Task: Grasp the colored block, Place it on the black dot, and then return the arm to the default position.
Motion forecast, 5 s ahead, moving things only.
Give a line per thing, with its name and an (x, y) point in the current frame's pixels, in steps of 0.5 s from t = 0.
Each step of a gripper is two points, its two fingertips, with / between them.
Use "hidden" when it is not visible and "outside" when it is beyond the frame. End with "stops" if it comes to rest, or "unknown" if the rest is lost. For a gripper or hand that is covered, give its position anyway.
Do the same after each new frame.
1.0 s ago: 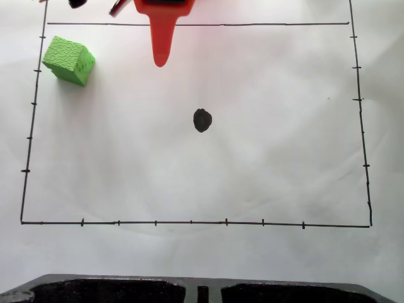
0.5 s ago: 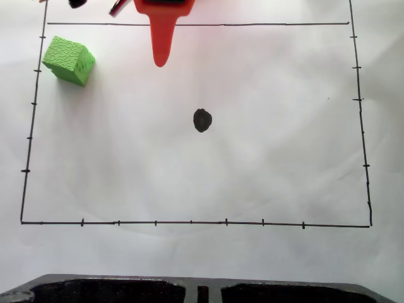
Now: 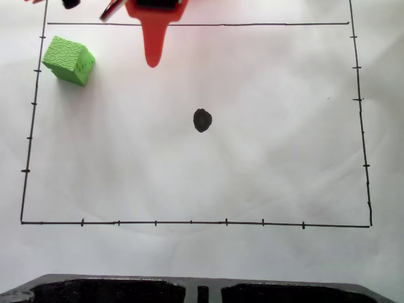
green foam block: (69, 61) (69, 61) (69, 61) (69, 61) (69, 61) (69, 61) (73, 63) (131, 97) (178, 118) (193, 116) (202, 114)
orange robot gripper: (153, 66)/(154, 62) (120, 33)/(122, 29) (66, 28)/(70, 25) (48, 54)/(65, 17) (48, 76)/(70, 29) (56, 92)/(74, 46) (62, 84)/(75, 47) (124, 117)/(131, 81) (174, 140)/(175, 104) (191, 138)/(188, 104) (204, 136)/(198, 101)

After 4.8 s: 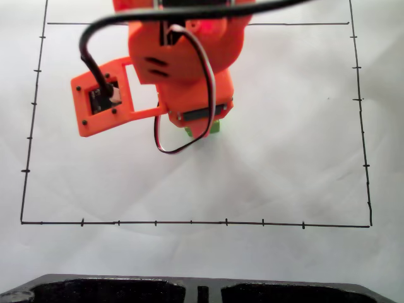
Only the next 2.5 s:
orange robot gripper: (201, 137)/(196, 104) (208, 133)/(201, 97) (214, 130)/(206, 91) (196, 86)/(191, 61) (166, 38)/(167, 34) (172, 58)/(172, 54)

